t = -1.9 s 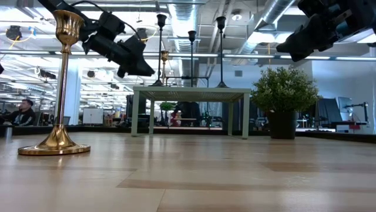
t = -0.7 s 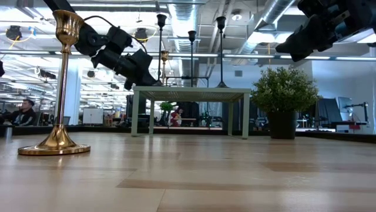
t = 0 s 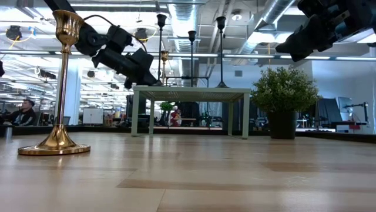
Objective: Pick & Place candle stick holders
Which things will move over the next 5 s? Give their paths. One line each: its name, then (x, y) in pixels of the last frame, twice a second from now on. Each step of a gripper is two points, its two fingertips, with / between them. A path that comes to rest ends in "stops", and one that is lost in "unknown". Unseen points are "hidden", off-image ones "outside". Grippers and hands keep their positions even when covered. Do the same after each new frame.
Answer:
robot's left gripper: (160, 86)/(160, 86) (162, 89)/(162, 89) (167, 87)/(167, 87) (154, 83)/(154, 83) (136, 62)/(136, 62) (125, 56)/(125, 56) (87, 63)/(87, 63) (55, 59)/(55, 59) (38, 95)/(38, 95) (58, 104)/(53, 102) (59, 83)/(38, 74)
robot's right gripper: (277, 50)/(277, 50) (276, 49)/(276, 49) (277, 50)/(277, 50) (277, 50)/(277, 50) (276, 49)/(276, 49) (273, 40)/(273, 40) (272, 37)/(272, 37) stops

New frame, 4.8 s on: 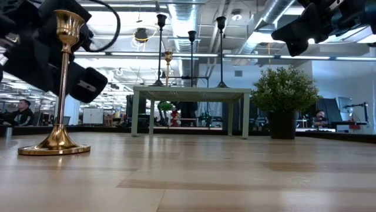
gold candlestick holder: (62, 84) (62, 84) (57, 84) (85, 78) (138, 63) (176, 43) (180, 45) (182, 46) (182, 48) (181, 52) (180, 51)
robot's left gripper: (62, 90)/(49, 85) (69, 89)/(38, 75) (72, 115)/(42, 104) (72, 113)/(65, 110) (149, 80)/(147, 76) (189, 62)/(188, 60) (191, 64)/(191, 63) (192, 64)/(191, 63) (192, 64)/(191, 63) (189, 68)/(189, 67) (191, 65)/(191, 64)
robot's right gripper: (272, 36)/(272, 36) (272, 36)/(272, 36) (272, 36)/(272, 36) (272, 36)/(272, 36) (274, 27)/(274, 27) (277, 12)/(277, 12) (250, 19)/(247, 25) (223, 16)/(221, 26) (192, 28)/(192, 37) (178, 37)/(180, 45) (177, 39)/(179, 47)

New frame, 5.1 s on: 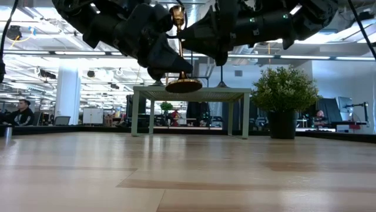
gold candlestick holder: (180, 49) (180, 49) (182, 47) (182, 47) (193, 49) (223, 47) (256, 30) (262, 24) (251, 33) (237, 53) (228, 67)
robot's left gripper: (191, 64)/(191, 64) (191, 64)/(191, 63) (192, 61)/(192, 60) (193, 60)/(193, 58) (194, 59)/(194, 56) (194, 59)/(193, 53) (171, 30)/(168, 23) outside outside stops
robot's right gripper: (178, 37)/(180, 46) (176, 30)/(176, 36) (176, 35)/(177, 40) (177, 38)/(177, 38) (188, 42)/(188, 42) (212, 44)/(212, 44) (252, 23)/(252, 23) (261, 15)/(261, 15) (248, 30)/(248, 30) (234, 50)/(234, 50) (223, 61)/(223, 61)

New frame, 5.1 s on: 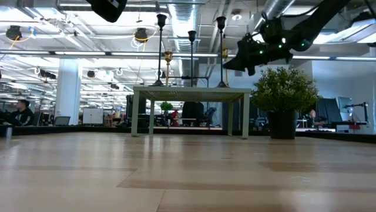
robot's left gripper: outside outside outside outside outside outside outside outside outside (101, 7)/(101, 7) (92, 20)/(92, 20)
robot's right gripper: (223, 65)/(223, 65) (221, 67)/(221, 67) (217, 71)/(217, 71) (218, 71)/(218, 71) (217, 72)/(219, 74) (232, 51)/(235, 56) (258, 23)/(258, 27) (261, 14)/(261, 14) (271, 17)/(271, 17) (286, 22)/(286, 22) (297, 25)/(297, 25)

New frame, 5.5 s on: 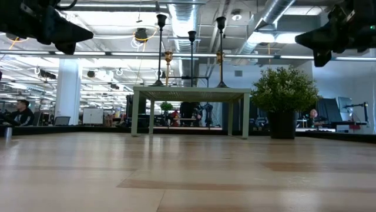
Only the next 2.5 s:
robot's left gripper: (93, 37)/(93, 37) (94, 47)/(93, 47) (94, 66)/(94, 65) stops
robot's right gripper: (294, 39)/(294, 39) (287, 51)/(287, 51) (287, 59)/(287, 59) stops

